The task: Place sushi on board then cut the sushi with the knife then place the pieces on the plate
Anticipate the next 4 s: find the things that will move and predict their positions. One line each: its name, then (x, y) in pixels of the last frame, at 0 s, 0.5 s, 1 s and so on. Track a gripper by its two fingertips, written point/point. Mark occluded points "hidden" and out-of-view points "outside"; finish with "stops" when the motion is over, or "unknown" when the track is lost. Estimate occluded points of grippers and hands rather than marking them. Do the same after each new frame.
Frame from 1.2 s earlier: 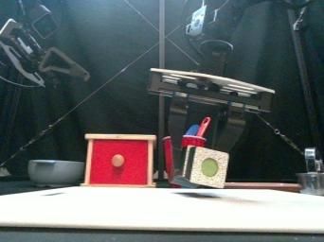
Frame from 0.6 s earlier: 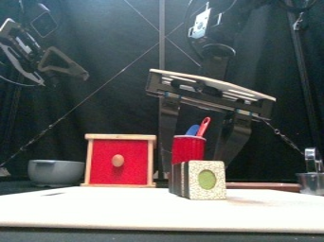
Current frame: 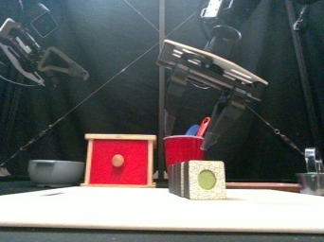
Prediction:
robot's left gripper: (80, 71)/(80, 71) (80, 71)/(80, 71) (81, 71)/(81, 71) (85, 72)/(85, 72) (85, 73)/(85, 73) stops
robot's right gripper: (168, 121)/(206, 135) (168, 92)/(196, 109) (183, 71)/(202, 88) (193, 77)/(207, 89) (198, 80)/(209, 93) (195, 90)/(204, 104) (197, 105)/(206, 118) (195, 110)/(203, 125) (195, 114)/(203, 129)

